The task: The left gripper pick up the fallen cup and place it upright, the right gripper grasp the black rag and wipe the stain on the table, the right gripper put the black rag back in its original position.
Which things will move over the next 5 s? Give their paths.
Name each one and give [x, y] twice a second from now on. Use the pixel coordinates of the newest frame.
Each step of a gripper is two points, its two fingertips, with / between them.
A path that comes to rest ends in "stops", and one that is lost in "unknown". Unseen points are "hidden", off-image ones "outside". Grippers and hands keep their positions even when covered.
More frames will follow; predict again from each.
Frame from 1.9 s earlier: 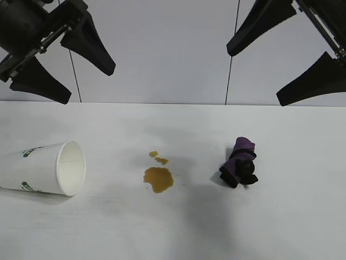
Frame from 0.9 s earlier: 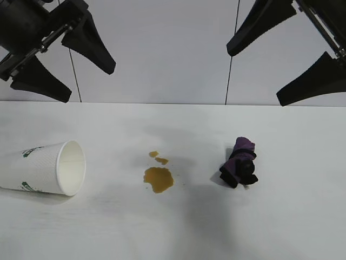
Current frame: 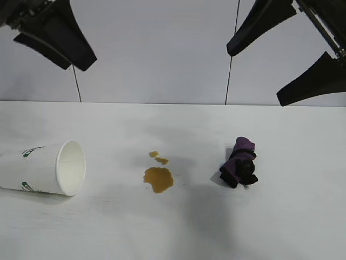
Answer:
white paper coffee cup: [44, 168] [44, 168] [44, 168] [44, 168] [44, 168] [44, 168] [45, 166] [44, 167] [44, 168] [43, 165] [62, 130]
robot's left gripper: [75, 69]/[83, 72] [72, 76]/[57, 103] [78, 108]/[62, 134] [70, 130]/[51, 156] [69, 135]/[48, 161] [73, 147]/[55, 173] [67, 154]/[51, 179] [72, 161]/[56, 188] [74, 163]/[60, 190] [72, 167]/[63, 185] [89, 129]/[84, 150]

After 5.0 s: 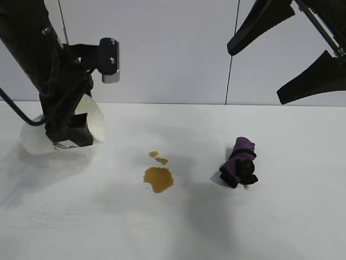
white paper coffee cup: [64, 127] [98, 95] [94, 80] [94, 63] [60, 93] [62, 129] [67, 144] [70, 147] [74, 149] [71, 152] [68, 154]
robot's left gripper: [92, 124]/[87, 145] [120, 81]/[130, 99] [97, 60]/[114, 69] [115, 45]/[126, 54] [66, 71]/[74, 80] [72, 108]/[79, 119] [79, 124]/[83, 136] [79, 122]/[83, 137] [85, 129]/[88, 145] [85, 128]/[88, 147] [85, 128]/[88, 148]

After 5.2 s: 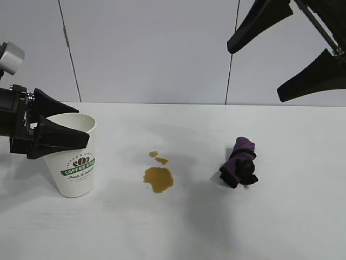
robot's left gripper: [81, 125]/[85, 143] [72, 97]/[78, 111] [35, 35]/[45, 36] outside stops
robot's right gripper: [242, 64]/[273, 93] [242, 64]/[273, 93] [242, 64]/[273, 93] [242, 63]/[273, 92] [242, 63]/[273, 92] [242, 62]/[273, 91] [242, 62]/[273, 90] [254, 82]/[286, 101] [257, 156]/[289, 167] [246, 160]/[278, 173] [246, 153]/[277, 166]

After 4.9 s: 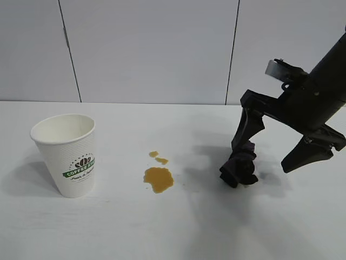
black and purple rag: [240, 164] [240, 164] [240, 164] [241, 165] [209, 170] [169, 176] [151, 180] [158, 178] [185, 170] [172, 164] [144, 160]
robot's right gripper: [246, 156]/[277, 169] [241, 142]/[268, 153] [233, 146]/[259, 148] [231, 167]/[251, 167] [225, 157]/[228, 158] [165, 163]/[169, 163] [145, 172]/[149, 173] [141, 176]/[145, 177] [182, 167]/[186, 167] [178, 163]/[182, 164] [140, 156]/[144, 156]

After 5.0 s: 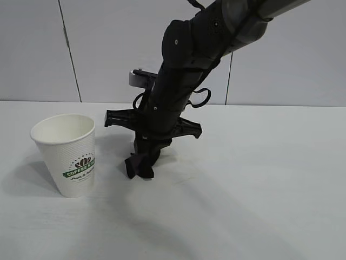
black and purple rag: [142, 159] [147, 155] [155, 157] [193, 164] [176, 180] [162, 180] [207, 165] [205, 170] stops
robot's right gripper: [140, 154]/[144, 155] [141, 147]/[144, 147] [157, 153]/[160, 153] [215, 158]/[218, 157] [167, 179]/[171, 179] [158, 181]/[162, 180] [210, 160]/[214, 159] [197, 159]/[218, 157] [188, 128]/[218, 128] outside outside

